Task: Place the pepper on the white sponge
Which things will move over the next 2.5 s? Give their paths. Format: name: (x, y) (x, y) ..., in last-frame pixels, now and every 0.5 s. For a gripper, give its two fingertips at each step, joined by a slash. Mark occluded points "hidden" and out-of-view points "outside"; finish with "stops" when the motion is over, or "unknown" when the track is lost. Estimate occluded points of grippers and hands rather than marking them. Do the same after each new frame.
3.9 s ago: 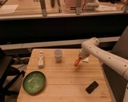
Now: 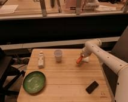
orange-red pepper: (80, 59) (80, 60) (80, 60) (80, 61) (80, 62) (80, 62)
robot's right gripper: (83, 57)/(82, 56) (84, 58)/(81, 56) (84, 58)/(81, 55) (86, 59)/(80, 54) (86, 60)/(80, 54) (85, 58)/(83, 56)

